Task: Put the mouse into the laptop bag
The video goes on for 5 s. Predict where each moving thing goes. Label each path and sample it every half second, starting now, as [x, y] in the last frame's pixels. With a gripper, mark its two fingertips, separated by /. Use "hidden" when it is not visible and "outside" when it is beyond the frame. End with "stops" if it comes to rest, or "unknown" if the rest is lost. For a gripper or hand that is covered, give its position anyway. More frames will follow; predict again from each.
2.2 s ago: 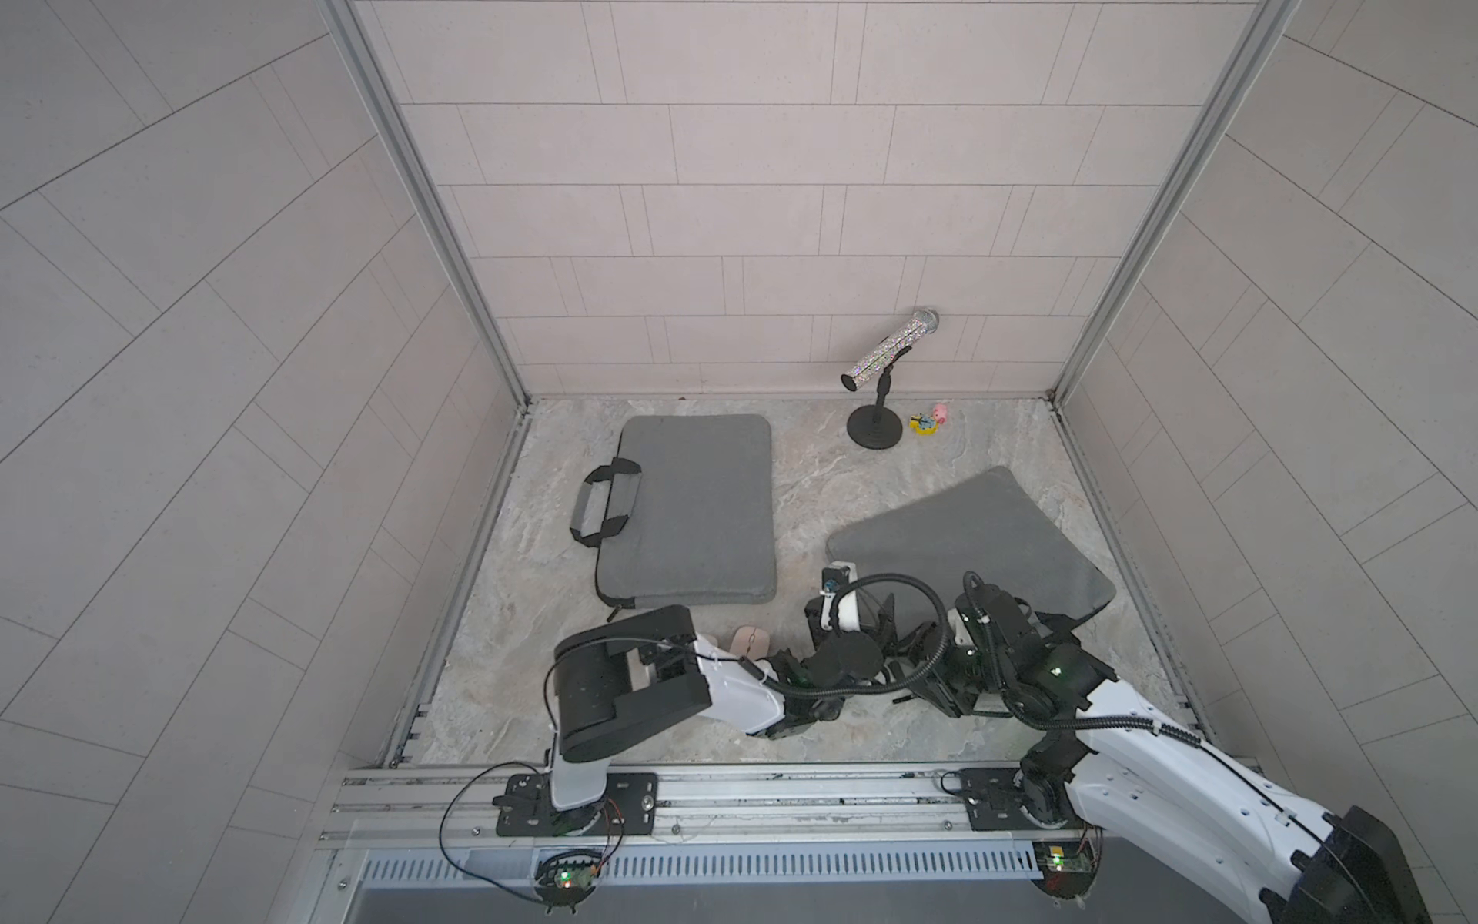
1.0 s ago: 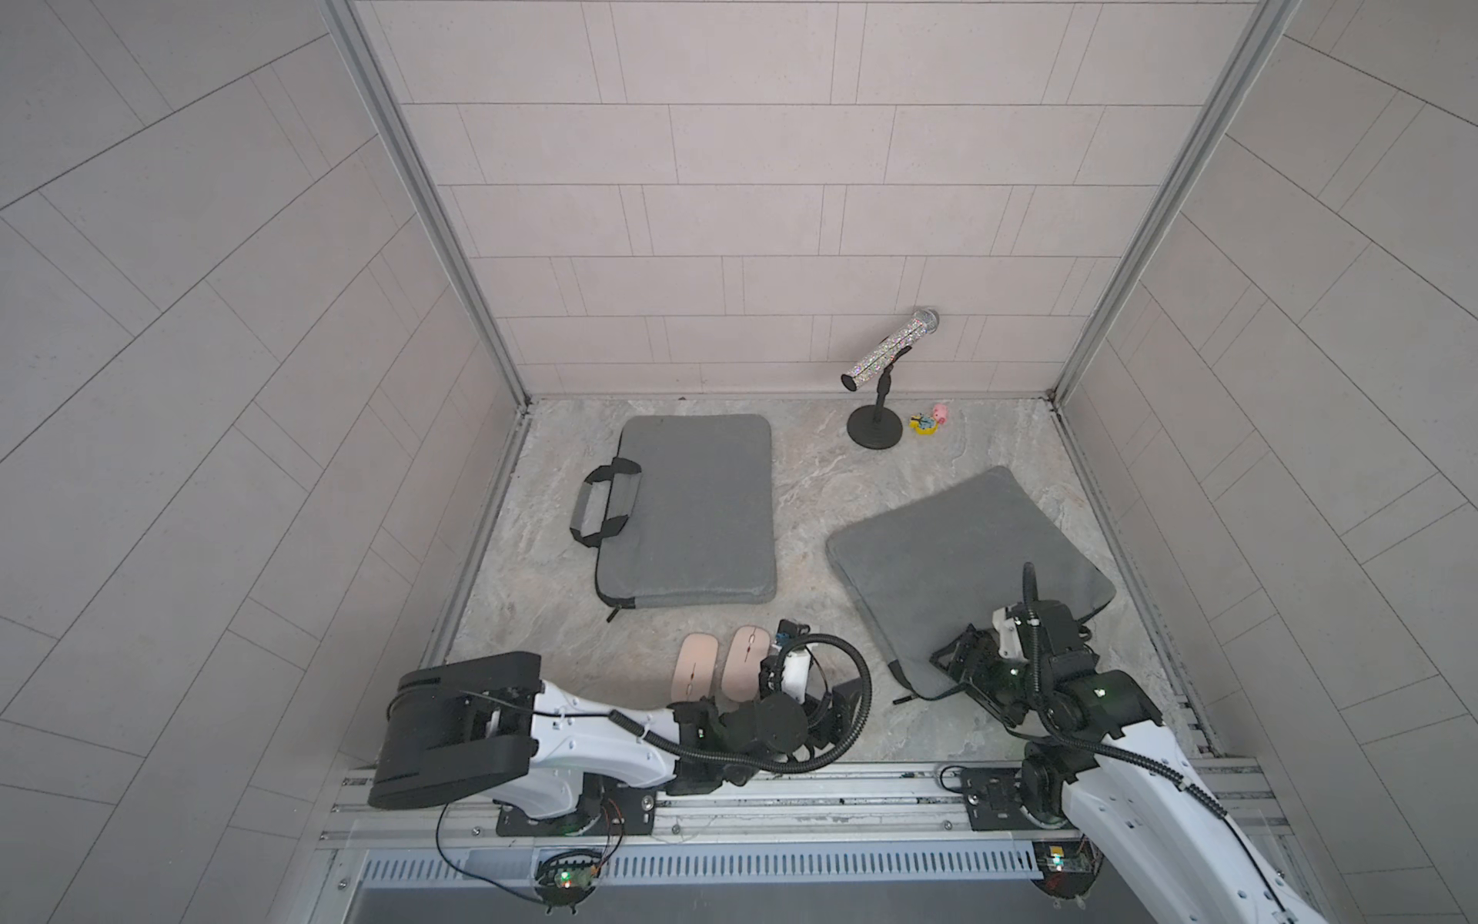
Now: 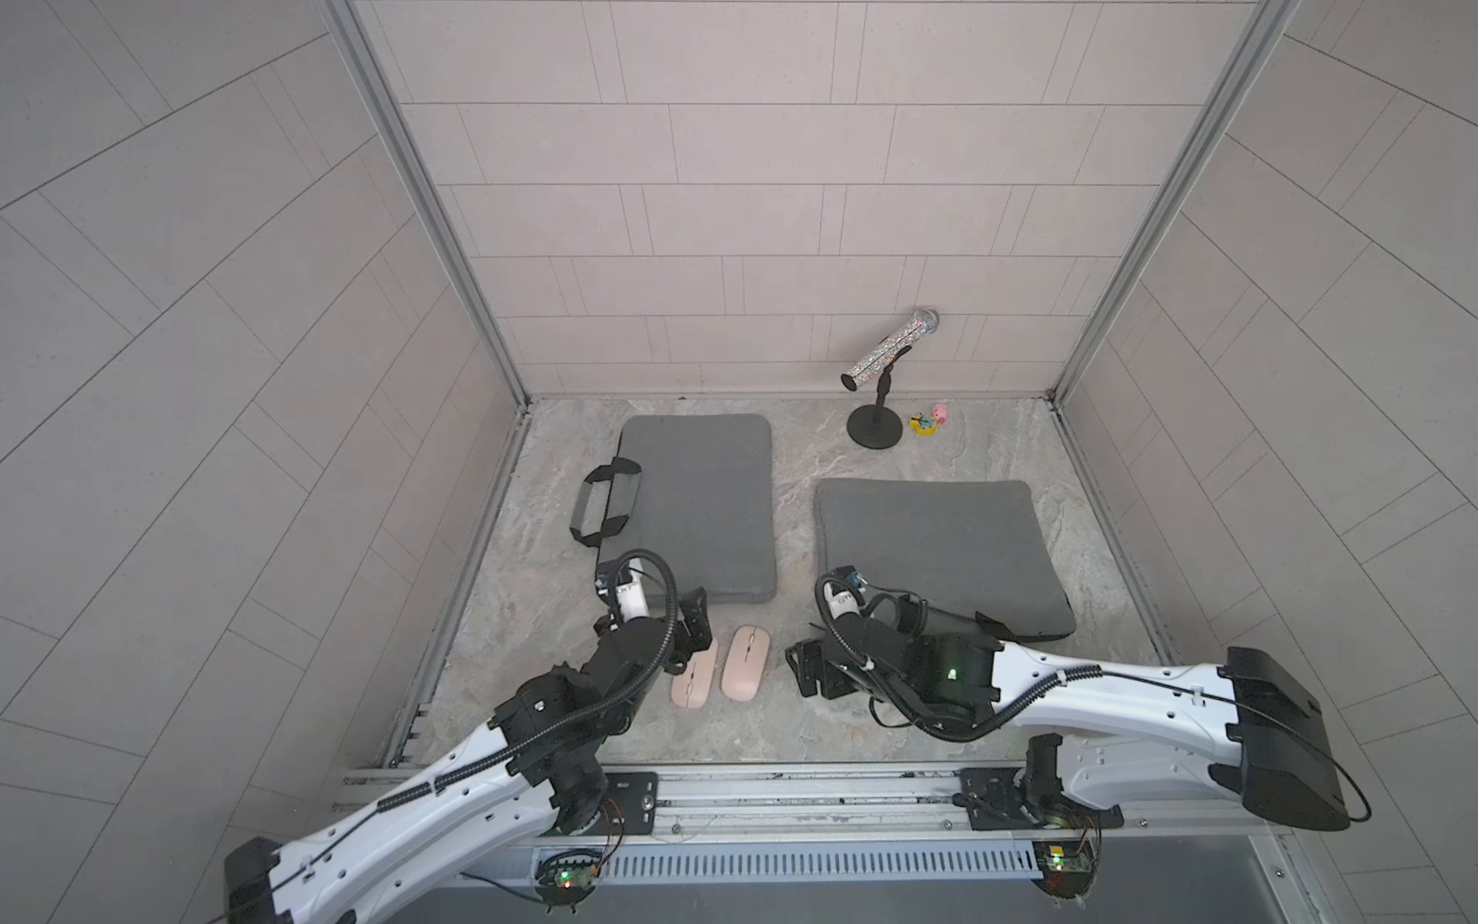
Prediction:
pink computer mouse: [746, 663] hidden hidden hidden hidden [892, 614] [1028, 591] hidden [1025, 642] [1032, 658] [1025, 663]
left gripper: [700, 591]/[707, 635] [674, 591]/[682, 637] [669, 599]/[675, 644] [663, 608]/[667, 651] [690, 609]/[688, 650] [754, 625]/[746, 667] [866, 651]/[856, 693] [947, 623]/[942, 649] [985, 602]/[982, 618] [984, 584]/[982, 598] [977, 571]/[972, 584]
right gripper: [801, 691]/[790, 649] [776, 694]/[769, 650] [749, 689]/[750, 645] [723, 684]/[730, 640] [776, 665]/[785, 621] [873, 642]/[885, 600] [1002, 621]/[1022, 582] [1002, 628]/[1026, 594] [1004, 636]/[1032, 605] [1016, 654]/[1046, 621] [1012, 647]/[1042, 665]

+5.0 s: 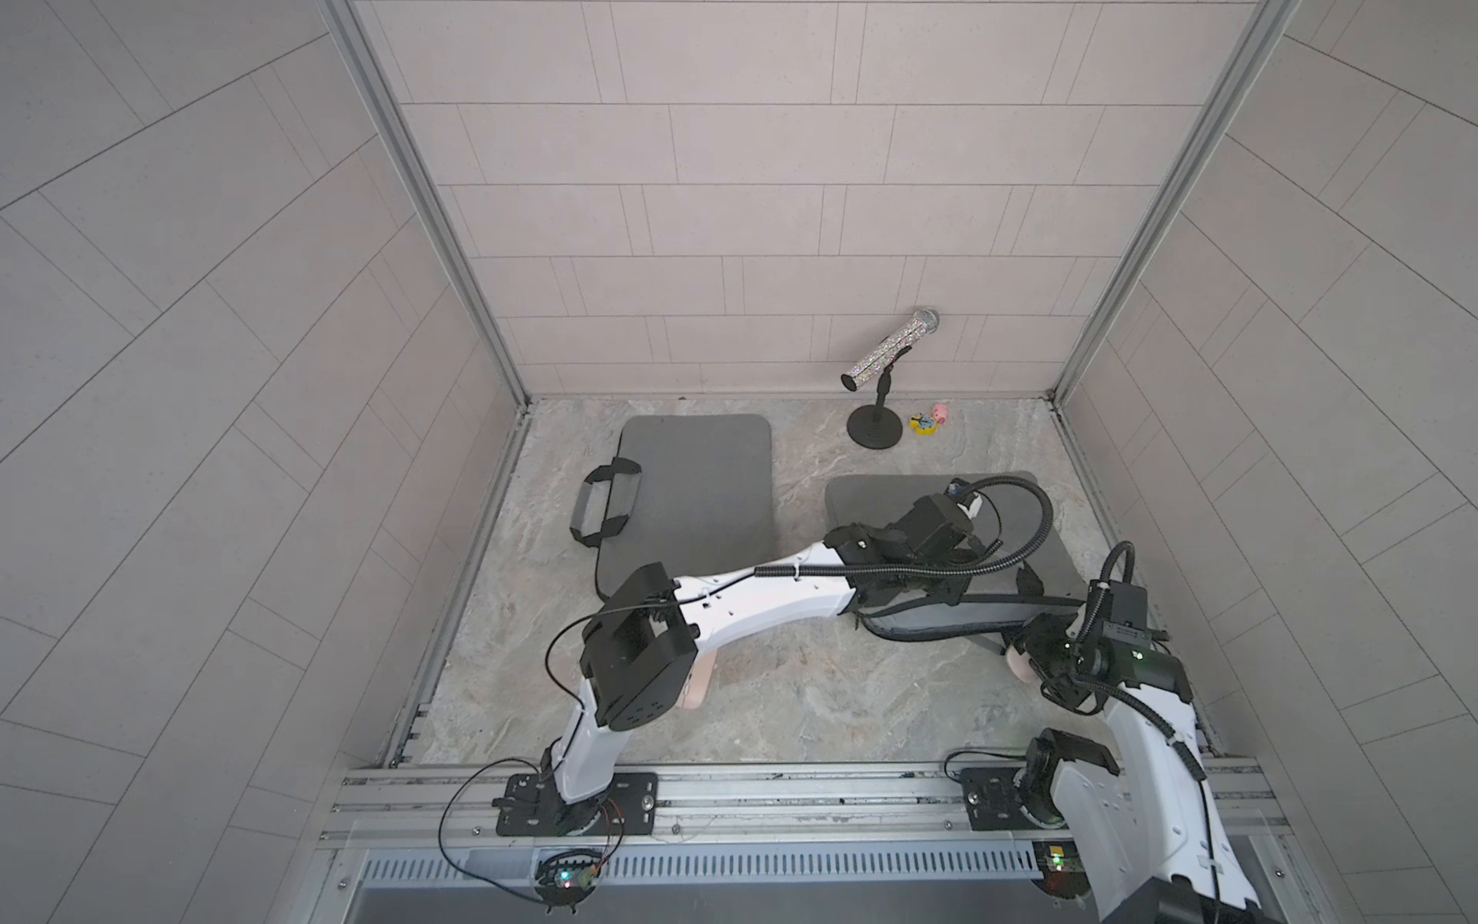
pink computer mouse: [1025, 663] [1032, 635] [1025, 616] [1021, 602] hidden hidden hidden hidden hidden hidden hidden
left gripper: [977, 571]/[972, 584] [975, 589]/[968, 605] [970, 593]/[963, 608] [968, 598]/[961, 611] [969, 600]/[953, 651] [907, 591]/[885, 650] [851, 586]/[834, 636] [818, 587]/[807, 631] [814, 594]/[804, 636] stops
right gripper: [1012, 647]/[1042, 665] [1023, 614]/[1042, 649] [1026, 594]/[1039, 632] [1028, 579]/[1040, 617] [1009, 611]/[1016, 583] [936, 614]/[945, 577] [943, 602]/[957, 571] [952, 607]/[968, 579] [930, 639]/[942, 613] [908, 672]/[915, 647] [908, 679]/[912, 658]

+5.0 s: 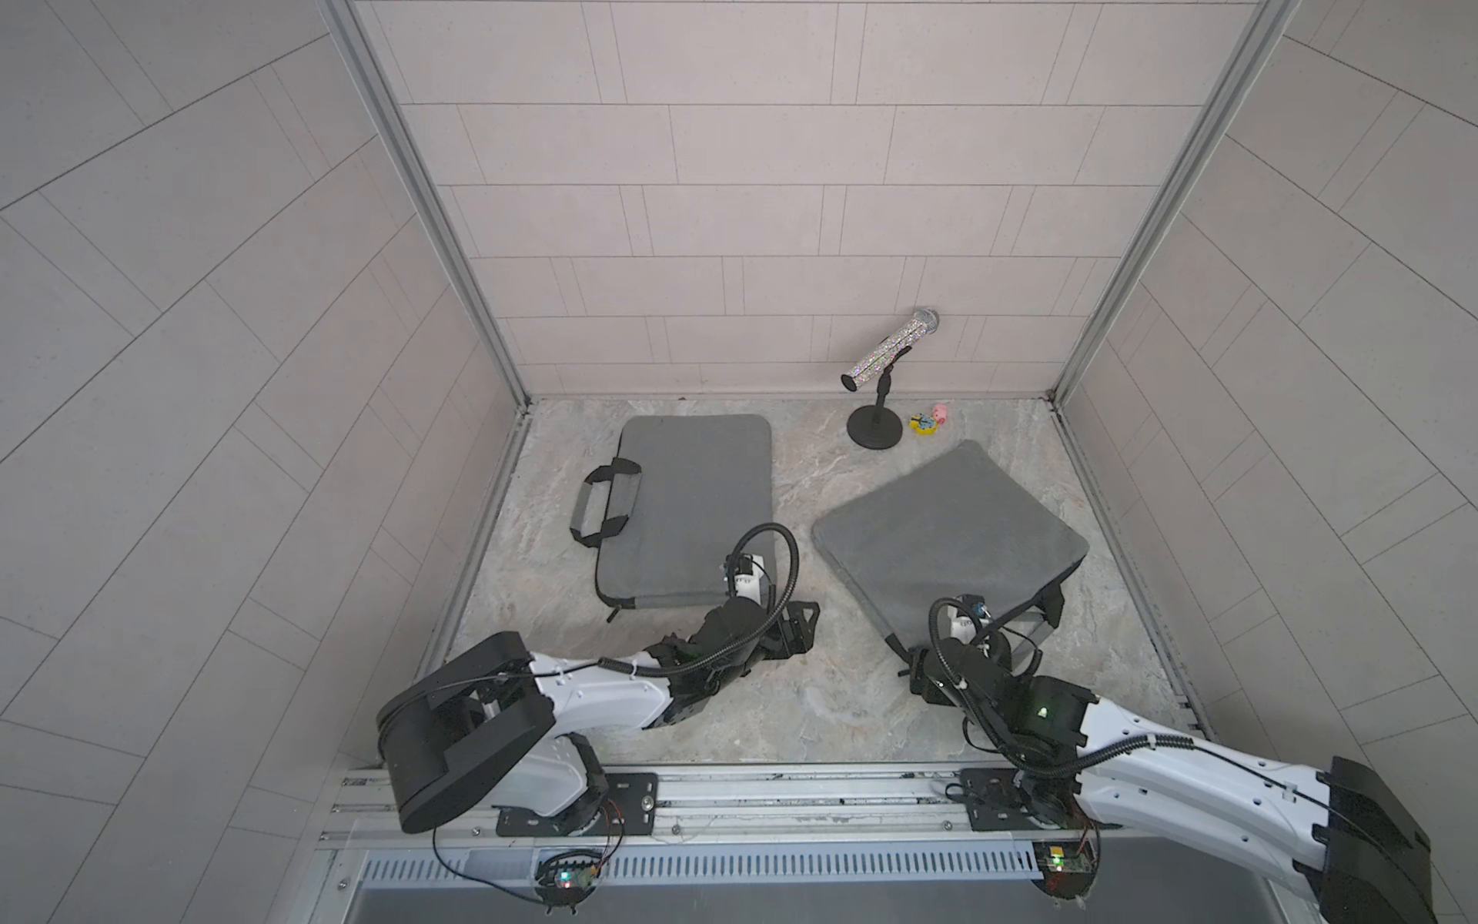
right gripper: [908, 679]/[912, 658] [898, 677]/[903, 661] [898, 677]/[903, 663] [893, 680]/[898, 666] [889, 684]/[896, 667] [884, 681]/[893, 665] [880, 677]/[889, 661] [878, 677]/[887, 661] [866, 677]/[875, 658] [873, 677]/[881, 656] [883, 675]/[889, 656]

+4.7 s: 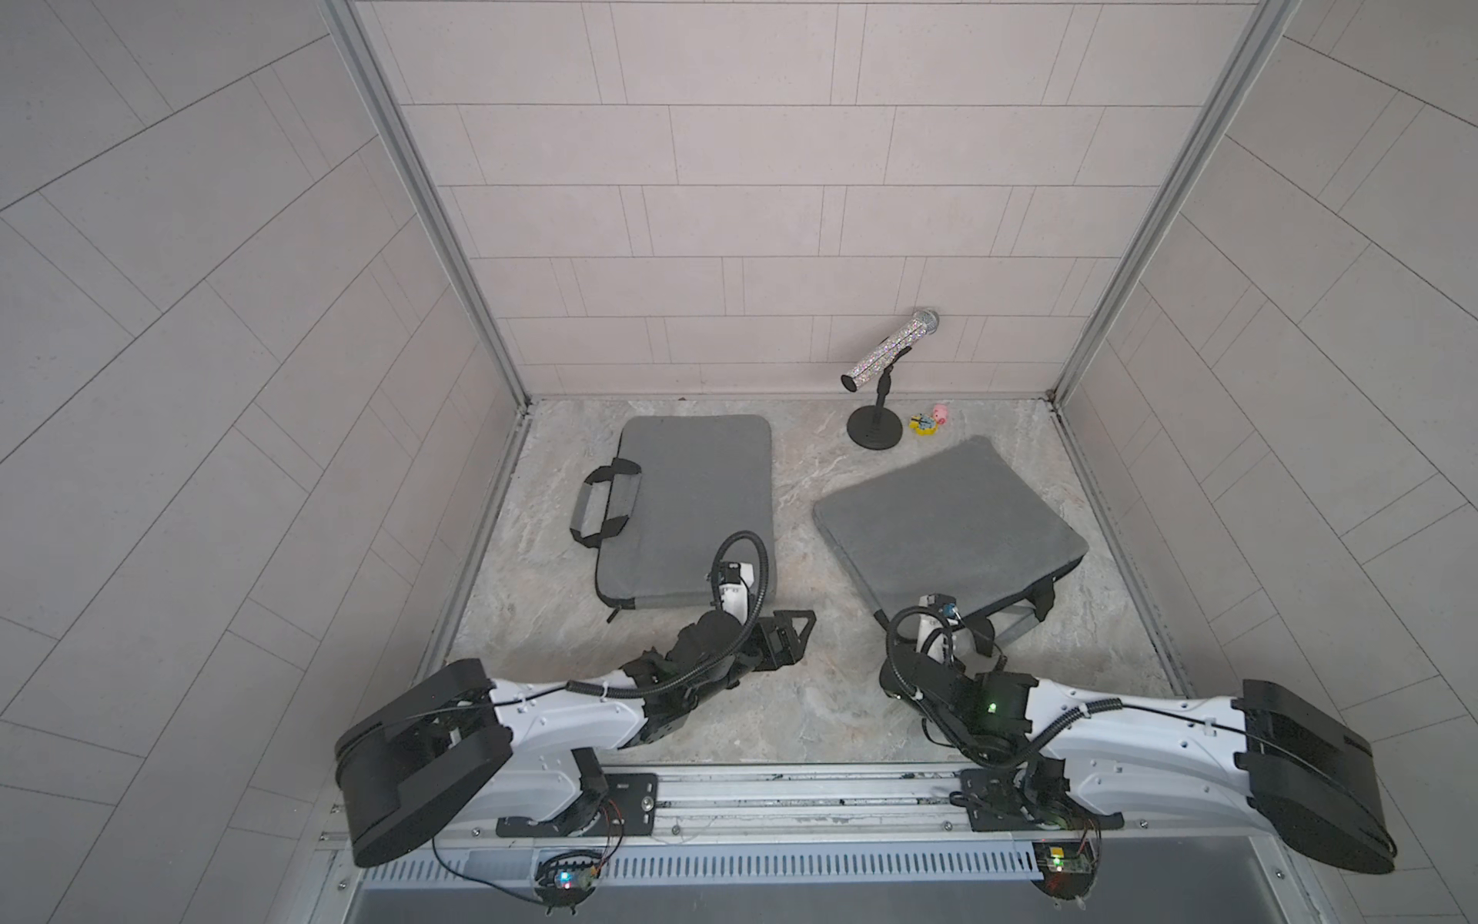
grey laptop bag: [949, 541] [945, 544] [940, 548] [935, 548] [929, 545] [923, 541] [920, 544] [917, 551] [911, 559] stops
left gripper: [813, 612]/[801, 654] [837, 617]/[828, 648] [861, 623]/[855, 641] [869, 619]/[865, 630] [853, 600]/[850, 610] [837, 581]/[834, 591] [826, 593]/[824, 607] [822, 608]/[819, 625] [823, 600]/[819, 616] [808, 573]/[804, 586] [794, 550]/[791, 559]
right gripper: [882, 677]/[889, 656] [883, 673]/[889, 656] [884, 670]/[889, 656] [889, 663]/[894, 651] [899, 653]/[905, 640] [910, 642]/[917, 628] [903, 640]/[910, 625] [889, 641]/[896, 626] [881, 643]/[888, 629] [905, 640]/[912, 626] [936, 653]/[943, 638]

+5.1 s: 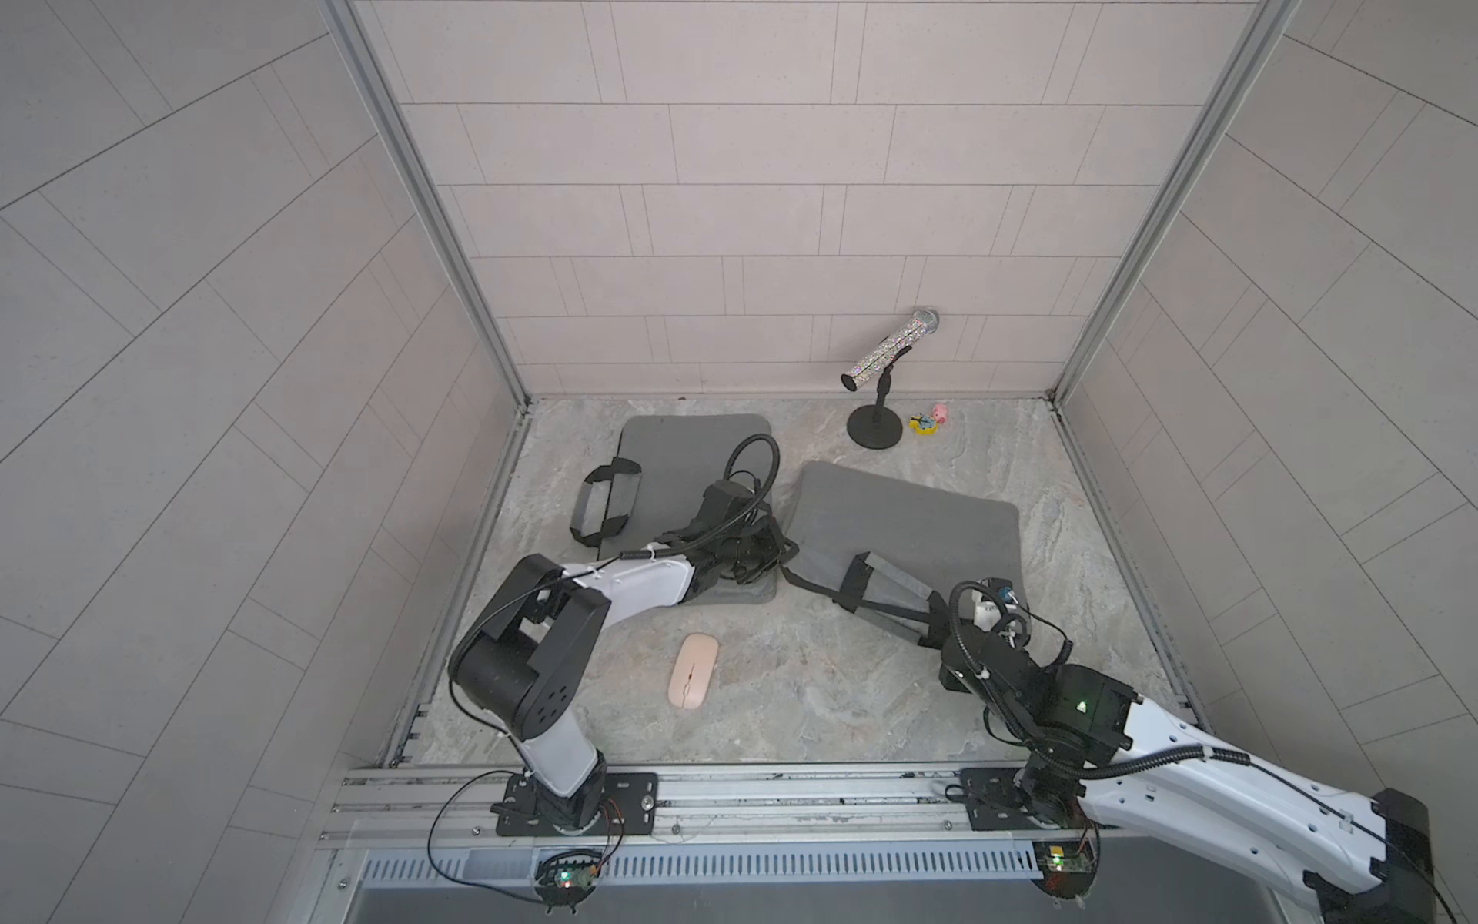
grey laptop bag: [905, 554] [912, 550] [908, 557] [896, 561] [914, 559] [930, 553] [937, 554] [934, 554] [931, 556] [928, 548] [930, 541]
left gripper: [797, 545]/[792, 554] [801, 513]/[797, 524] [836, 608]/[822, 642] [869, 608]/[863, 652] [879, 593]/[876, 613] [882, 572]/[879, 584] [864, 552]/[860, 565] [881, 596]/[877, 609] [884, 612]/[879, 624] [878, 605]/[873, 616] [868, 589]/[864, 600]
right gripper: [940, 658]/[947, 642] [958, 670]/[965, 654] [926, 668]/[933, 651] [901, 670]/[908, 655] [907, 677]/[914, 663] [915, 679]/[922, 665] [913, 679]/[920, 665] [897, 672]/[904, 658] [892, 673]/[899, 659] [898, 665]/[905, 652] [907, 660]/[914, 648]

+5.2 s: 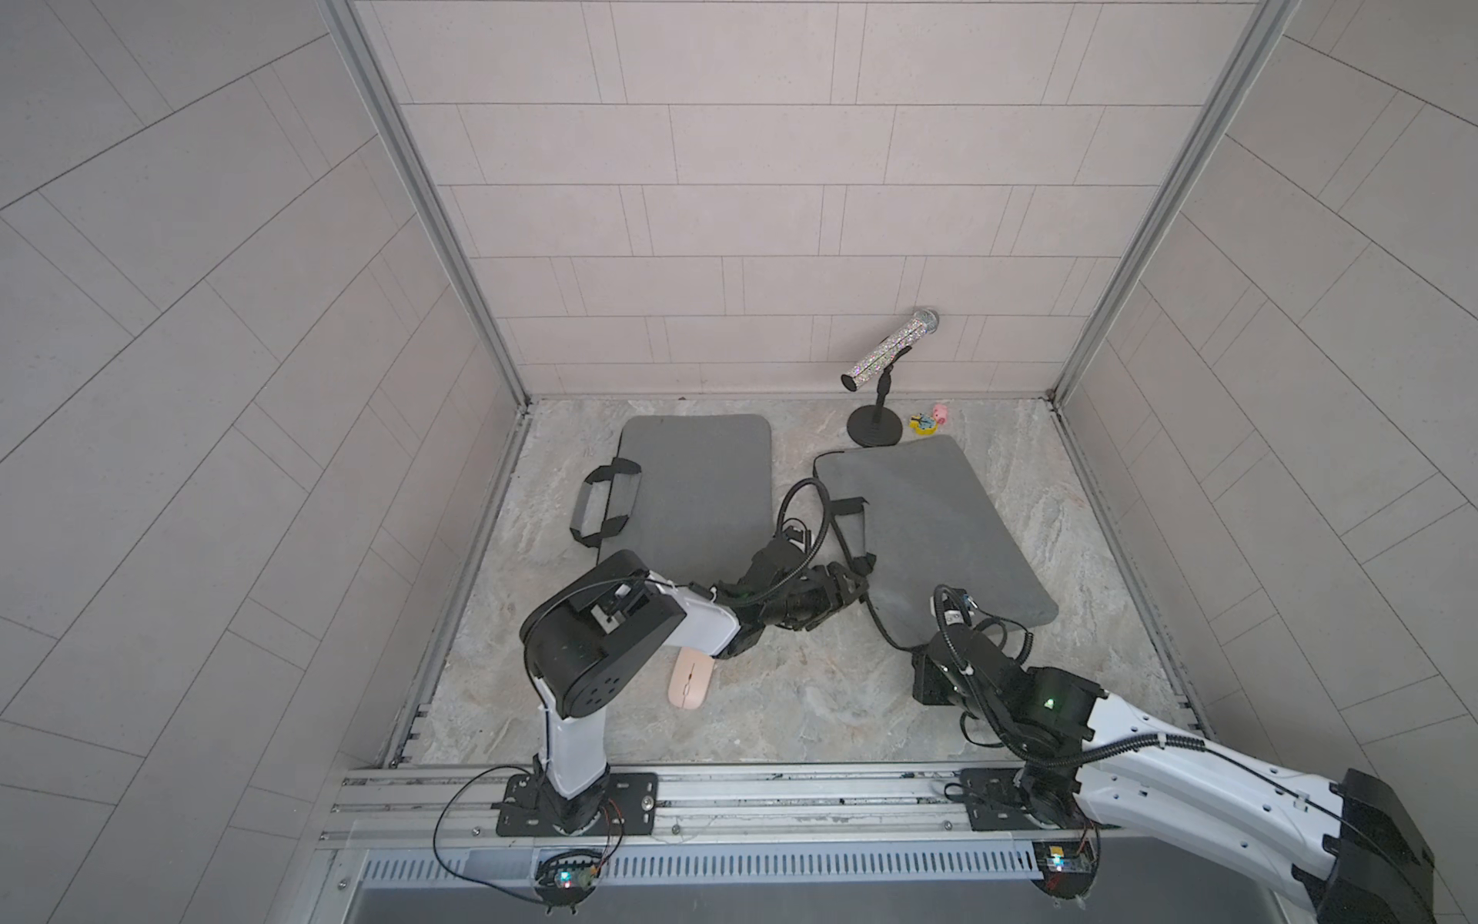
grey laptop bag: [933, 541] [930, 541] [929, 541] [955, 550] [989, 563] stops
grey laptop bag: [686, 511] [686, 511] [686, 511] [686, 511] [686, 511] [686, 511] [686, 511] [680, 499] [716, 495] [728, 494] [730, 494]
left gripper: [864, 582]/[859, 594] [898, 626]/[894, 638] [892, 627]/[887, 639] [903, 621]/[899, 632] [883, 596]/[876, 616] [820, 545]/[808, 587] [664, 605]/[674, 650] [629, 587]/[639, 609] [623, 556]/[632, 572] [635, 542]/[644, 560] [643, 540]/[653, 557]
right gripper: [910, 661]/[917, 649] [907, 658]/[914, 646] [925, 657]/[932, 645] [932, 663]/[939, 650] [923, 666]/[930, 648] [917, 656]/[924, 633] [811, 666]/[806, 627] [762, 614]/[757, 576] [818, 549]/[821, 519] [800, 591]/[794, 559] [773, 632]/[763, 607]

